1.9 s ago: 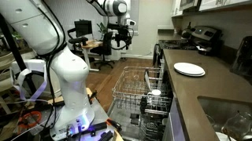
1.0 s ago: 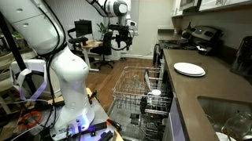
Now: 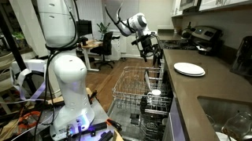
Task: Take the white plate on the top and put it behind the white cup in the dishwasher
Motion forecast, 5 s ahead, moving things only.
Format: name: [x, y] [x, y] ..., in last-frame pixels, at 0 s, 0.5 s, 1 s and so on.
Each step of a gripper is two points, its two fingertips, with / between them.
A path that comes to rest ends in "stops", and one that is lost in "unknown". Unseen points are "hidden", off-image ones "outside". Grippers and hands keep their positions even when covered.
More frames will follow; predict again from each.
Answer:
gripper: [156, 59]/[147, 62] [165, 59]/[156, 63] [171, 58]/[162, 64] [177, 54]/[170, 62] [181, 53]/[174, 61] [182, 57]/[175, 64] [181, 57]/[175, 64] [182, 57]/[175, 64] [183, 58]/[176, 66] [182, 61]/[177, 66] [182, 61]/[178, 66]

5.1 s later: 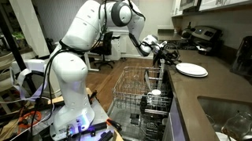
gripper: [181, 62]/[178, 66] [181, 62]/[178, 66] [182, 62]/[179, 66] [183, 62]/[180, 66] [182, 65]/[181, 66] [182, 65]/[181, 66] [181, 63]/[180, 64] [179, 60]/[179, 61] [181, 59]/[178, 62] [183, 57]/[178, 64] [183, 61]/[180, 64]

